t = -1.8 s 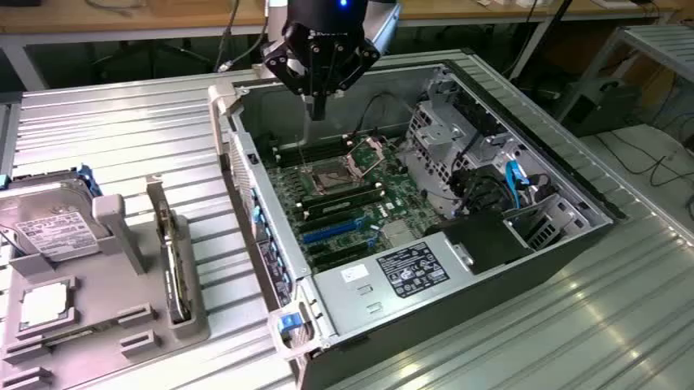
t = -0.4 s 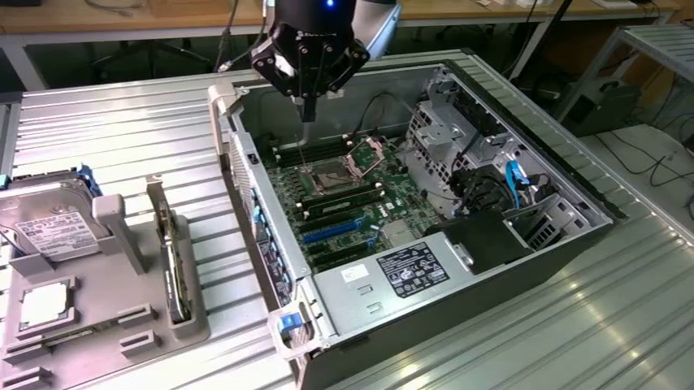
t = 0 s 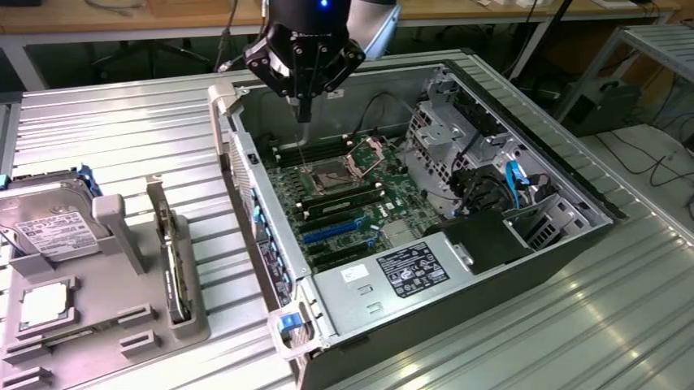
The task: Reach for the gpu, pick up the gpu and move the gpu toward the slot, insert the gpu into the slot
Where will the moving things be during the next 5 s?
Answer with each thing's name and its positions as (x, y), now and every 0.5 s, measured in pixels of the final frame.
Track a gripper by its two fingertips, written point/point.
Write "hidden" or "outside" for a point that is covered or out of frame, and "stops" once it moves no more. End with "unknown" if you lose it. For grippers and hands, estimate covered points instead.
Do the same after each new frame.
gripper: (302, 117)/(301, 117) (295, 118)/(295, 118) (290, 119)/(289, 119) (285, 119)/(284, 119) (280, 120)/(280, 120) (276, 121)/(275, 121) (272, 121)/(272, 122) (268, 122)/(267, 122) (264, 123)/(264, 123) (261, 123)/(260, 123) (257, 124)/(256, 124)

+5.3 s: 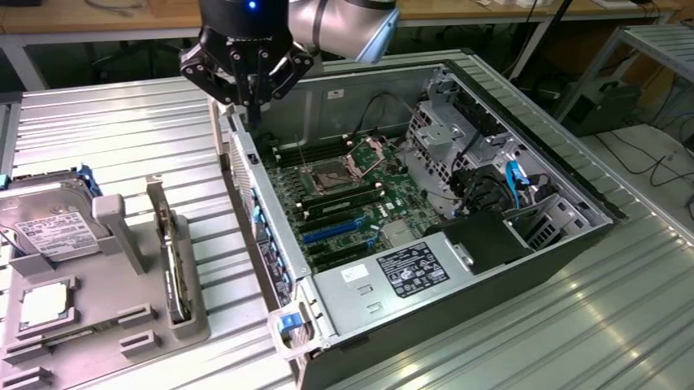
gripper: (254, 124)/(254, 124) (250, 125)/(249, 125) (245, 126)/(245, 126) (241, 127)/(241, 127) (237, 128)/(236, 128) (233, 129)/(232, 129) (228, 132)/(227, 132) (224, 135)/(223, 135) (218, 138)/(217, 138) (211, 142)/(210, 142) (203, 145)/(202, 146)

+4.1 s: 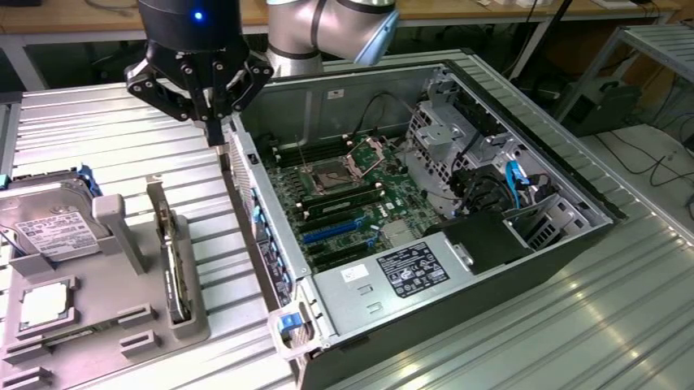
gripper: (216, 139)/(215, 139) (209, 143)/(209, 143) (201, 146)/(201, 146) (193, 150)/(193, 150) (185, 153)/(184, 153) (177, 157)/(176, 157) (170, 163)/(169, 163) (158, 168)/(158, 168) (150, 172)/(150, 173) (143, 177)/(142, 177) (133, 180)/(132, 180)

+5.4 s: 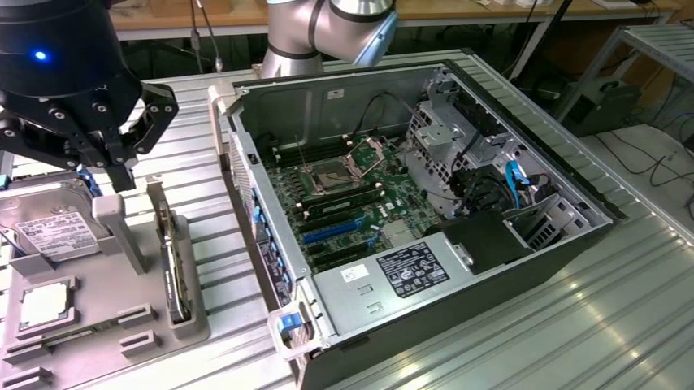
gripper: (126, 183)/(125, 183) (125, 183)/(125, 183) (125, 183)/(125, 183) (133, 182)/(117, 185) (143, 178)/(106, 187) (155, 173)/(90, 189) (161, 170)/(81, 189) (163, 174)/(83, 193) (164, 180)/(86, 199) (166, 187)/(90, 206) (168, 193)/(94, 213)

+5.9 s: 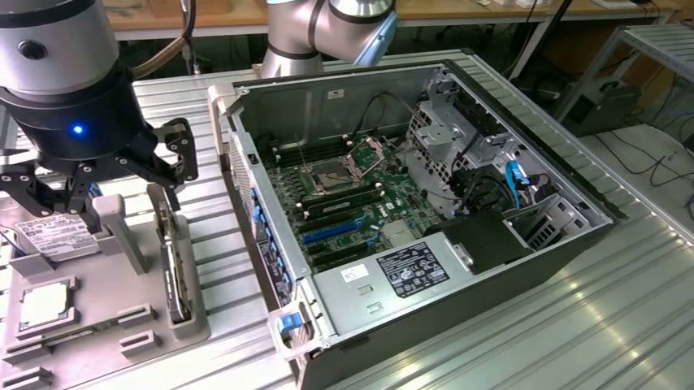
gripper: (172, 206)/(101, 225) (174, 211)/(104, 230) (176, 215)/(108, 233) (178, 218)/(111, 236) (180, 223)/(114, 241) (181, 228)/(115, 246) (183, 232)/(119, 250) (185, 235)/(122, 253) (187, 238)/(124, 255) (189, 240)/(126, 258) (190, 244)/(128, 261)

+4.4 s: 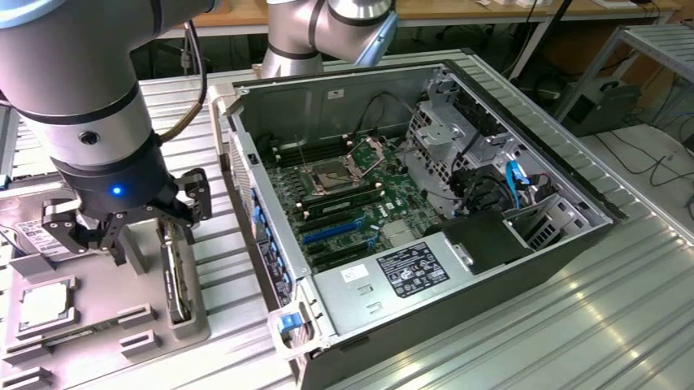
gripper: (188, 239)/(126, 257) (189, 243)/(128, 261) (191, 246)/(130, 263) (192, 249)/(131, 266) (193, 253)/(133, 269) (195, 256)/(136, 272) (196, 258)/(137, 274) (197, 260)/(138, 276) (198, 263)/(140, 279) stops

